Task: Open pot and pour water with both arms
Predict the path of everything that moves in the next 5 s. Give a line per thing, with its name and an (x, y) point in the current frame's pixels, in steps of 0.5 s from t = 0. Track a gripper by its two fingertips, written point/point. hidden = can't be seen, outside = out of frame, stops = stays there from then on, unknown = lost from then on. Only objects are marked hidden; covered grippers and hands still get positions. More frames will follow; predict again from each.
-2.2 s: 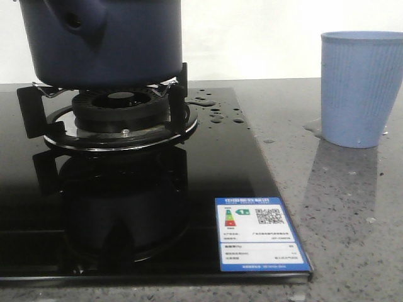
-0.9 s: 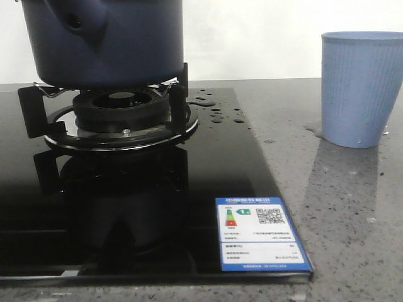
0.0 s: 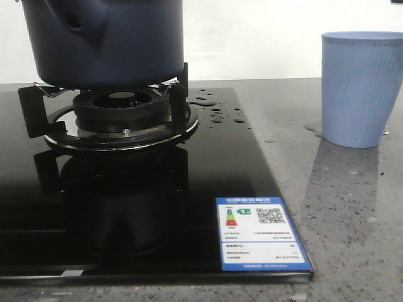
light blue ribbed cup: (361, 89) (361, 88) (355, 84) (352, 83) hidden hidden hidden hidden hidden hidden (378, 3)
right black gripper: outside (354, 65)/(394, 64) (328, 62)/(371, 64) (311, 74)/(351, 76) outside outside outside (187, 8)/(205, 1) outside outside outside

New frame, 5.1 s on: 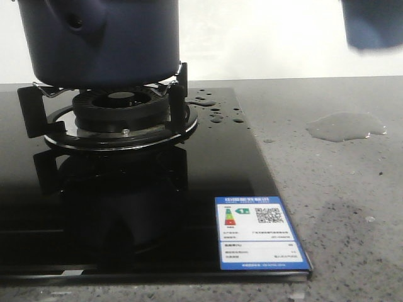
light blue ribbed cup: (378, 3) (385, 75) (375, 91) stops
right black gripper: outside (344, 72)/(387, 70) (338, 2)/(387, 0) outside outside outside outside outside outside outside outside

